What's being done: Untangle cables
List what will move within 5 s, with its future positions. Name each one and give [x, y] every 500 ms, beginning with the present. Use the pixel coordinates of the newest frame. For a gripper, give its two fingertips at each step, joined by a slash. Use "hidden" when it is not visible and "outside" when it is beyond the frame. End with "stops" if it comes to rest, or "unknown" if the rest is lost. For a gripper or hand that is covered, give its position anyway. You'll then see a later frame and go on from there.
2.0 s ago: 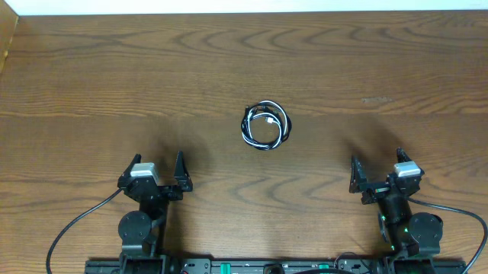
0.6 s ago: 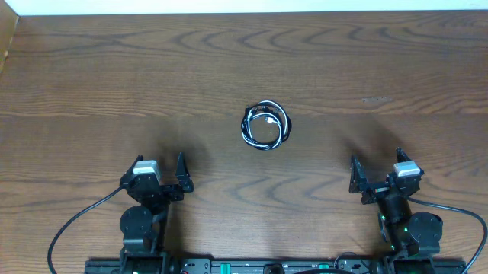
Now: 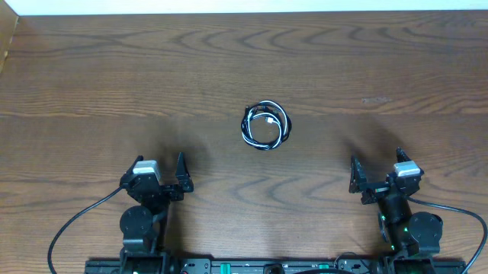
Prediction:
black cable: [266, 124] [266, 124] [266, 124] [266, 124] [266, 124] [266, 124] [267, 125] [269, 126] [270, 126] [265, 121] [257, 111]
white cable: [265, 125] [265, 125] [265, 125] [265, 125] [265, 125] [265, 125] [266, 125] [267, 127] [267, 127] [264, 121] [258, 110]
robot's left gripper: [144, 157]/[182, 155] [144, 157]/[182, 155] [144, 157]/[182, 155] [156, 149]/[194, 153] [159, 121]/[200, 127] [211, 112]/[244, 121] [226, 115]/[249, 117] [233, 115]/[253, 117] [243, 119]/[249, 120] [254, 103]/[255, 103] [253, 100]/[254, 100]
robot's right gripper: [353, 157]/[394, 150] [353, 157]/[394, 150] [355, 156]/[396, 150] [355, 159]/[395, 154] [347, 124]/[386, 117] [330, 101]/[362, 95] [332, 103]/[354, 100] [333, 103]/[353, 101] [334, 103]/[353, 101] [335, 102]/[350, 102] [288, 107]/[301, 107]

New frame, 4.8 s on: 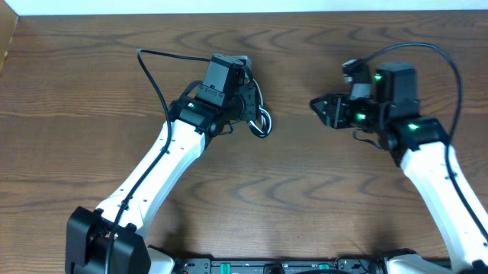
black cable: [257, 111] [257, 112] [257, 112] [262, 111] [255, 113] [243, 119] [266, 120] [265, 122] [263, 124] [262, 126] [274, 126]
white cable: [258, 110] [257, 110] [258, 111] [262, 110] [253, 114] [240, 120] [265, 118] [265, 120] [264, 123] [265, 128] [275, 127]
robot's left gripper: [253, 99]/[254, 99] [253, 99]/[254, 99] [253, 100]/[254, 100] [252, 99]/[253, 99] [241, 105]/[242, 105] [244, 100]/[246, 100] [266, 105]/[267, 106] [267, 108]/[268, 108] [266, 107]/[267, 108] [248, 103]/[249, 103] [262, 115]/[263, 115]
robot's right gripper: [309, 103]/[322, 103] [267, 114]/[280, 114] [262, 117]/[263, 117] [278, 112]/[278, 112] [303, 103]/[303, 103] [299, 109]/[308, 116] [276, 112]/[285, 115] [269, 128]/[274, 128] [277, 127]/[277, 127] [278, 139]/[278, 139] [297, 112]/[297, 112]

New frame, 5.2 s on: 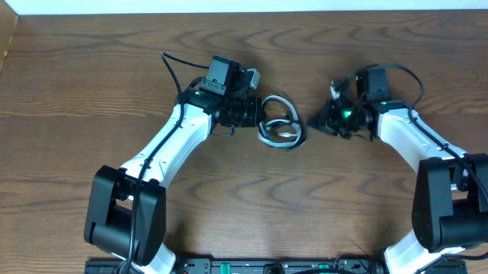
black cable: [282, 125] [271, 129] [271, 129] [271, 129] [271, 130] [271, 131] [278, 124] [285, 112] [289, 102] [289, 112] [290, 111]
white cable: [280, 124] [269, 126] [269, 126] [269, 127] [269, 129] [269, 131] [274, 125] [284, 112] [287, 102] [288, 110] [288, 109]
robot's left gripper: [264, 116]/[265, 116] [264, 116]/[266, 116] [264, 115]/[266, 115] [264, 115]/[265, 115] [264, 115]/[265, 115] [261, 114]/[262, 114] [261, 115]/[262, 115] [276, 99]/[277, 99] [290, 90]/[290, 90] [292, 94]/[292, 94] [293, 95]/[294, 95]
robot's right gripper: [309, 126]/[309, 126] [299, 125]/[311, 127] [272, 130]/[283, 127] [275, 130]/[281, 127] [282, 128]/[282, 128] [285, 142]/[285, 142] [311, 132]/[311, 132] [321, 149]/[326, 151] [319, 110]/[335, 109] [303, 97]/[319, 95] [292, 90]/[309, 90]

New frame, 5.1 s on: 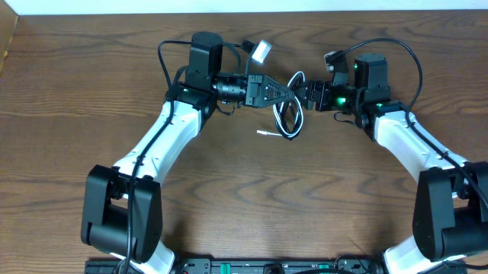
black cable: [290, 110] [294, 108] [300, 115] [304, 145] stops
white cable: [287, 108] [291, 106] [297, 114] [305, 149] stops
robot's left gripper: [294, 95]/[294, 95] [295, 96]/[296, 96] [303, 100]/[303, 100] [304, 102]/[304, 102] [282, 117]/[285, 118] [268, 126]/[275, 127] [267, 128]/[275, 129] [267, 124]/[279, 128] [278, 115]/[291, 121] [287, 128]/[298, 137] [290, 129]/[291, 130]
robot's right gripper: [292, 90]/[308, 90] [296, 94]/[308, 96] [309, 113]/[319, 117] [342, 132]/[352, 136] [343, 136]/[356, 142] [342, 137]/[358, 144] [338, 137]/[356, 144] stops

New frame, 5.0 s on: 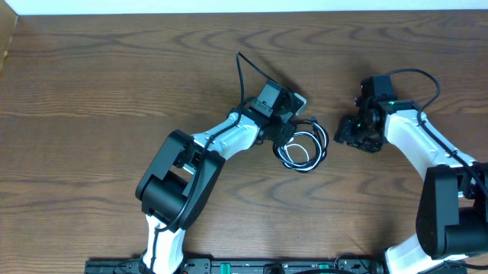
black cable: [300, 144] [287, 126] [279, 111] [287, 100] [284, 104] [305, 138] [307, 139] [308, 139] [309, 139] [304, 145] [297, 120]
white cable: [302, 147] [288, 130] [280, 115] [284, 103] [284, 108] [309, 142] [311, 142] [312, 142] [313, 142] [307, 149] [297, 122]
robot's left gripper: [290, 129]/[291, 130] [282, 107]/[283, 107] [277, 97]/[278, 96] [288, 82]/[289, 81] [261, 70]/[261, 69] [244, 66]/[244, 65] [261, 115]/[281, 108] [272, 138]/[294, 138] [284, 131]/[294, 132] [282, 134]/[283, 134] [299, 112]/[300, 112]
robot's right gripper: [336, 138]/[352, 143] [304, 118]/[317, 118] [285, 116]/[298, 115] [277, 101]/[285, 101] [301, 122]/[303, 122] [330, 146]/[335, 148] [326, 128]/[340, 132] [330, 129]/[344, 134] [332, 129]/[347, 135] [325, 126]/[340, 129] [318, 113]/[332, 115]

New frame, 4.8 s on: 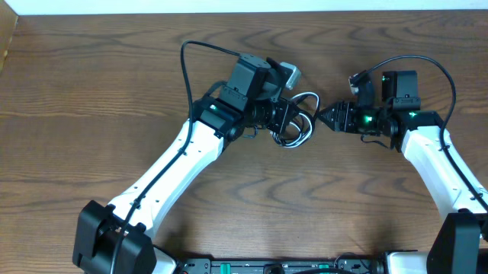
black cable: [295, 122] [300, 117] [283, 113] [255, 109] [243, 105] [245, 107] [249, 108] [258, 116] [291, 110] [299, 109] [307, 108]
white cable: [296, 123] [299, 120] [288, 119] [269, 119] [240, 119] [246, 122] [256, 125] [268, 129] [297, 122] [307, 125] [316, 129]
robot's left gripper: [298, 111]/[300, 111] [298, 109]/[299, 109] [265, 77]/[266, 77] [237, 70]/[238, 70] [247, 74]/[248, 74] [247, 74]/[248, 74] [244, 75]/[245, 75] [217, 93]/[218, 92] [252, 101]/[266, 104] [281, 122]/[291, 138] [302, 125]/[307, 142]
robot's right gripper: [319, 115]/[332, 117] [315, 106]/[327, 108] [328, 125]/[339, 129] [325, 117]/[343, 123] [286, 108]/[310, 108] [246, 117]/[262, 117] [253, 124]/[253, 124] [280, 140]/[280, 140] [297, 124]/[297, 124] [306, 117]/[306, 117] [304, 117]/[304, 117]

